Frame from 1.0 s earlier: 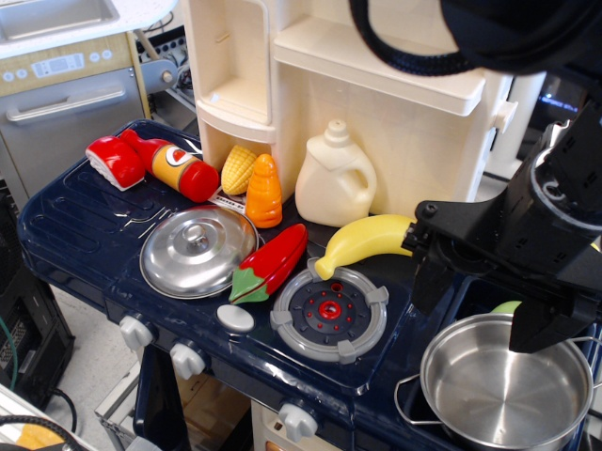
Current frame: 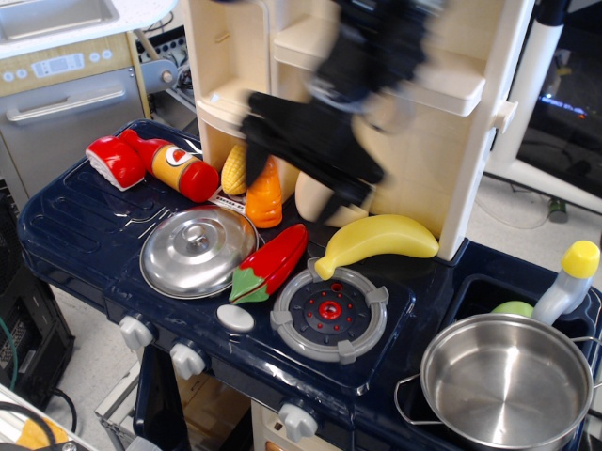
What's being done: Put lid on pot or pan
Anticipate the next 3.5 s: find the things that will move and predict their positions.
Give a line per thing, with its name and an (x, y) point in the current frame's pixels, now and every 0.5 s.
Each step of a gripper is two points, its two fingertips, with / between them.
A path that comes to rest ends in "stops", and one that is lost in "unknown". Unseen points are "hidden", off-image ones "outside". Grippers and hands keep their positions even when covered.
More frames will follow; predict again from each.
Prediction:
steel lid with knob: (199, 251) (199, 251) (199, 251) (199, 251) (193, 238) (212, 236) (336, 288) (460, 340)
black robot gripper: (250, 185)/(321, 222) (196, 195)/(257, 229) (171, 206)/(226, 238) (160, 225)/(207, 254) (163, 218)/(197, 240) (192, 216)/(214, 232) (315, 274)/(339, 288) (438, 332)/(464, 344)

